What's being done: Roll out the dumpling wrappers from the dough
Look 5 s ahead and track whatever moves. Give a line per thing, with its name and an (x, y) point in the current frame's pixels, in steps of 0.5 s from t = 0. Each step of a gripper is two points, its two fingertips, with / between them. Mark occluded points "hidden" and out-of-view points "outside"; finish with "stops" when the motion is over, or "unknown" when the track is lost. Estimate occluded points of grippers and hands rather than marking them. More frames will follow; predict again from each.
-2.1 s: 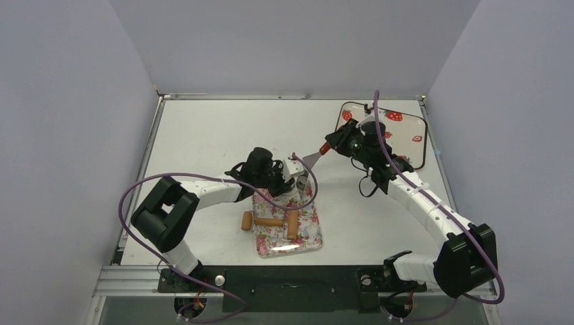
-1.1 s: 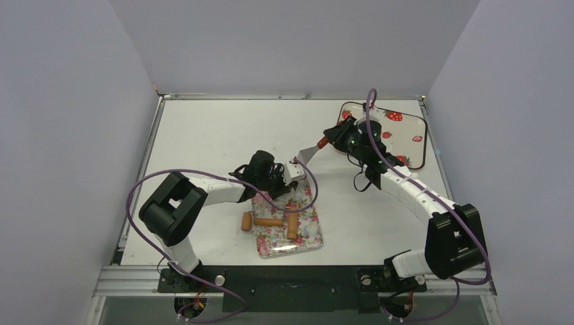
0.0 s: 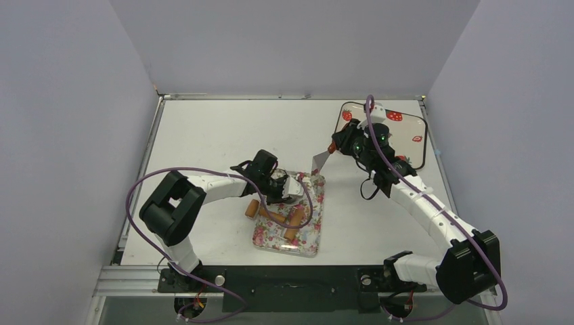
left gripper: (283, 200)/(290, 191) (286, 197)/(294, 190) (285, 192)/(293, 187) (282, 186)/(290, 182) (280, 184)/(289, 180) (281, 187)/(290, 183) (286, 191)/(295, 186) (290, 195)/(299, 189) (294, 195)/(303, 189) (299, 192)/(310, 186) (303, 197)/(315, 187)

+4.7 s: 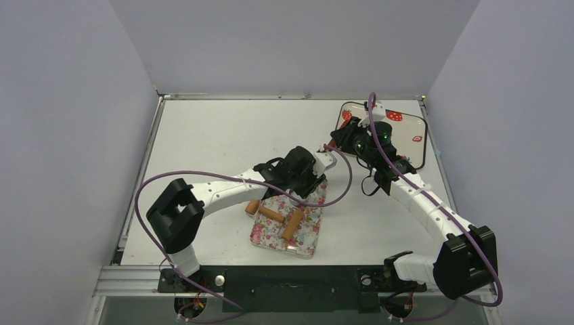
metal spatula with red-brown handle: (326, 152) (326, 154) (326, 154) (327, 154) (327, 154) (327, 155) (331, 153) (338, 148) (327, 153) (313, 161) (315, 160)
left gripper: (303, 197)/(316, 187) (302, 197)/(315, 188) (303, 198)/(316, 189) (304, 201)/(317, 191) (300, 204)/(310, 196) (287, 202)/(297, 194) (279, 202)/(289, 193) (279, 203)/(290, 194) (279, 203)/(289, 194) (282, 202)/(293, 194) (293, 200)/(304, 193)
right gripper: (330, 138)/(336, 145) (331, 139)/(337, 146) (332, 139)/(338, 146) (333, 140)/(339, 147) (333, 140)/(339, 147) (333, 140)/(339, 147) (338, 138)/(343, 145) (345, 132)/(351, 141) (334, 136)/(340, 145) (319, 144)/(326, 152) (319, 144)/(326, 152)

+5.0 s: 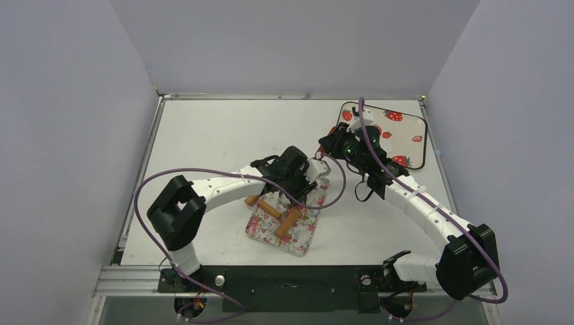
metal spatula with red-brown handle: (315, 160) (317, 158) (318, 157) (329, 156) (338, 154) (337, 149) (341, 144) (349, 143) (341, 145) (347, 151) (339, 157)
left gripper: (294, 200)/(305, 193) (294, 205)/(305, 196) (289, 207)/(300, 199) (283, 205)/(293, 196) (279, 202)/(289, 193) (285, 197)/(294, 189) (288, 183)/(299, 177) (278, 181)/(286, 176) (280, 185)/(289, 179) (282, 189)/(292, 182) (282, 183)/(291, 177)
right gripper: (319, 144)/(326, 152) (321, 143)/(329, 151) (323, 142)/(330, 150) (333, 140)/(340, 148) (342, 138)/(348, 146) (342, 134)/(349, 142) (348, 129)/(354, 137) (354, 128)/(360, 135) (345, 129)/(352, 135) (355, 133)/(361, 141) (349, 138)/(355, 147)

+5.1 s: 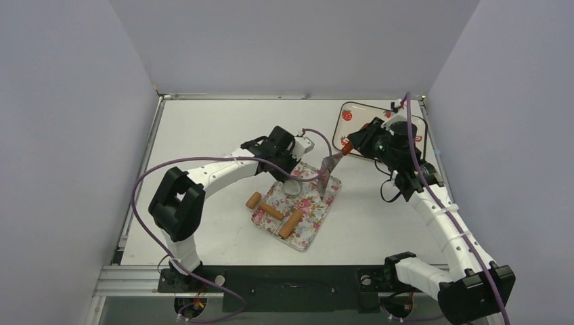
metal spatula with red-brown handle: (337, 159) (333, 162) (332, 167) (324, 164) (318, 164) (315, 158) (303, 150) (310, 161) (322, 179) (323, 190) (322, 196)
left gripper: (282, 181)/(291, 176) (282, 184)/(292, 179) (283, 181)/(292, 178) (305, 167)/(310, 156) (318, 166)/(320, 152) (318, 164)/(319, 149) (309, 159)/(312, 147) (318, 175)/(321, 165) (329, 195)/(334, 186) (328, 208)/(334, 197) (325, 216)/(329, 198)
right gripper: (347, 140)/(353, 148) (341, 143)/(348, 150) (335, 147)/(343, 155) (325, 149)/(335, 157) (320, 149)/(330, 158) (318, 145)/(327, 163) (317, 142)/(331, 161) (334, 156)/(348, 167) (347, 177)/(359, 184) (346, 187)/(358, 193) (344, 186)/(355, 191)

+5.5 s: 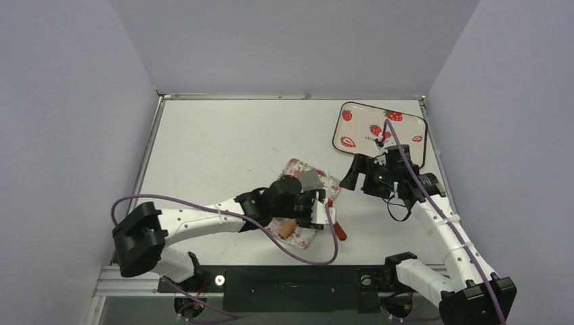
metal ring cutter: hidden (288, 193) (288, 193) (287, 194) (285, 187) (287, 184) (286, 179) (284, 174) hidden hidden hidden
left gripper: (321, 224)/(325, 199) (281, 188)/(293, 180) (282, 192)/(293, 184) (281, 192)/(292, 186) (279, 183)/(286, 178) (280, 181)/(287, 176) (278, 178)/(286, 173) (278, 177)/(286, 171) (284, 183)/(292, 176) (287, 186)/(295, 179) (282, 175)/(290, 170)
right gripper: (341, 184)/(352, 189) (319, 172)/(335, 175) (316, 171)/(332, 175) (316, 171)/(332, 175) (318, 210)/(334, 207) (324, 229)/(339, 224) (324, 229)/(338, 224) (323, 228)/(337, 223) (320, 225)/(336, 221) stops

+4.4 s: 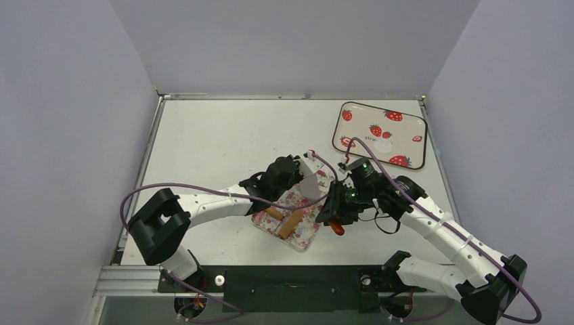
metal ring cutter: hidden hidden (292, 160) (295, 165) (294, 169) (287, 171) (281, 176) (285, 185) stops
left gripper: (289, 188)/(297, 180) (283, 180)/(291, 174) (279, 164)/(286, 159) (281, 165)/(287, 161) (280, 168)/(286, 165) (273, 170)/(280, 166) (267, 175)/(274, 171) (272, 185)/(279, 181) (274, 195)/(283, 188) (266, 216)/(275, 203) (270, 215)/(279, 202)
right gripper: (318, 222)/(335, 220) (319, 219)/(336, 218) (323, 224)/(338, 221) (310, 218)/(328, 216) (311, 217)/(328, 214) (320, 220)/(336, 216) (328, 221)/(342, 216) (330, 219)/(344, 215) (328, 211)/(342, 208) stops

